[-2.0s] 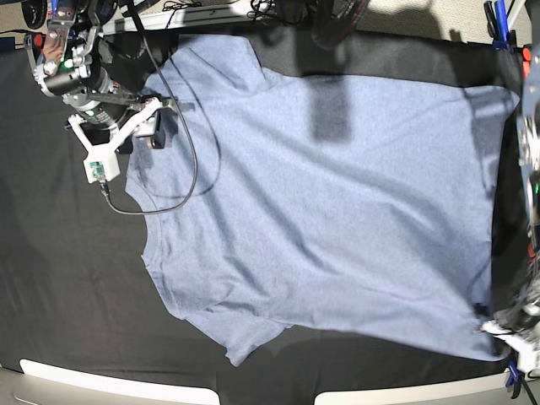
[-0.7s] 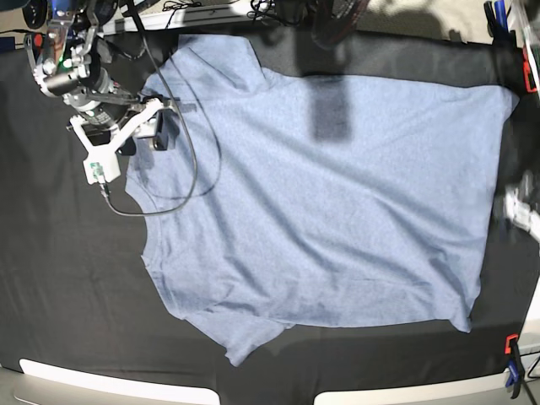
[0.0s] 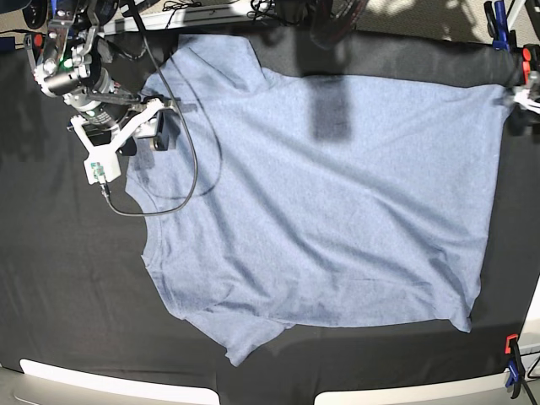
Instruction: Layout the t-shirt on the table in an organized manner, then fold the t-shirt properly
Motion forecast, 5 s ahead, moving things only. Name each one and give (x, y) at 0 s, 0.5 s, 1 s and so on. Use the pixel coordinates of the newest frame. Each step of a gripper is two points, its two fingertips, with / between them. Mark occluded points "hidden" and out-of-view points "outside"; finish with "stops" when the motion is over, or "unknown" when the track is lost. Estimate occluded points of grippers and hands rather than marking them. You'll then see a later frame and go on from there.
blue t-shirt: (309, 197) (309, 197) (309, 197) (308, 197) (307, 198) (307, 198) (307, 198) (302, 181) (304, 189) (298, 220) (297, 226)
robot's left gripper: (538, 137)/(525, 138) (525, 120)/(512, 120) (501, 109)/(489, 109) (497, 114)/(496, 114) (493, 117)/(492, 117) (491, 114)/(491, 114) (488, 112)/(487, 112) (518, 103)/(518, 103) (531, 117)/(531, 117) (504, 174)/(504, 174) (505, 214)/(505, 214)
robot's right gripper: (165, 149)/(139, 153) (166, 147)/(139, 152) (166, 146)/(140, 150) (146, 137)/(123, 137) (152, 90)/(129, 89) (185, 84)/(163, 82) (174, 96)/(174, 96) (148, 67)/(147, 67) (149, 107)/(149, 107) (153, 179)/(152, 179) (155, 206)/(154, 206)

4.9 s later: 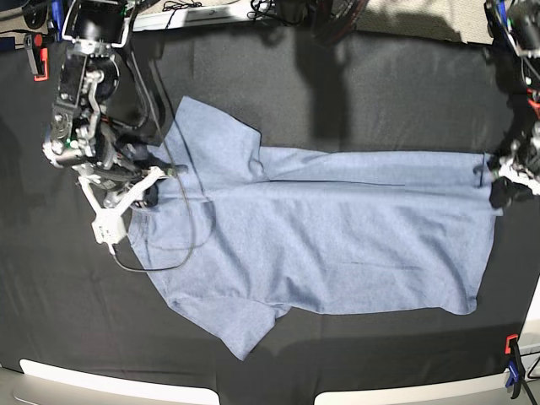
robot's left gripper: (503, 208)/(502, 208) (506, 206)/(498, 208) outside/(527, 249) (513, 312)/(497, 316) (502, 272)/(486, 275) (509, 276)/(495, 278) (504, 225)/(490, 214) (474, 176)/(461, 161) (484, 170)/(474, 156) (480, 176)/(476, 168) (477, 171)/(477, 170)
robot's right gripper: (152, 202)/(151, 202) (155, 203)/(146, 205) (144, 227)/(124, 230) (143, 229)/(124, 232) (146, 222)/(127, 226) (162, 230)/(142, 236) (159, 206)/(138, 213) (159, 203)/(138, 210) (159, 203)/(138, 211) (169, 187)/(149, 197) (188, 132)/(175, 149)

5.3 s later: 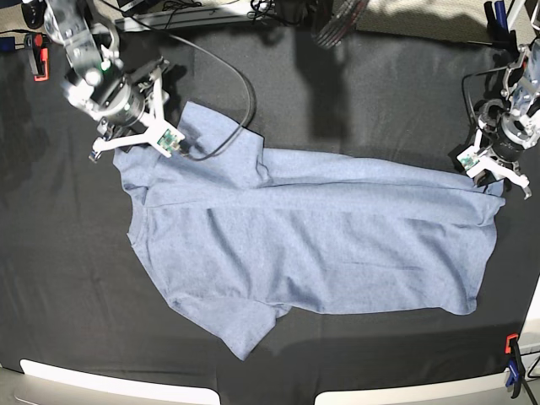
blue t-shirt: (296, 230) (296, 230) (303, 222) (310, 212) (312, 210) (312, 210) (293, 180) (287, 154) (289, 147) stops
robot's left gripper: (478, 171)/(477, 170) (478, 171)/(478, 170) (482, 168)/(482, 168) (491, 112)/(490, 111) (488, 113)/(488, 112) (488, 113)/(487, 112) (489, 110)/(489, 109) (488, 64)/(487, 63) (497, 51)/(496, 44) (507, 80)/(505, 70) outside
robot's right gripper: (162, 124)/(151, 139) (158, 152)/(148, 167) (129, 153)/(128, 154) (88, 109)/(88, 109) (146, 125)/(132, 149) (153, 159)/(152, 162) (108, 105)/(107, 107) (97, 76)/(96, 78) (100, 74)/(96, 83) (89, 106)/(82, 114) (102, 157)/(77, 172)

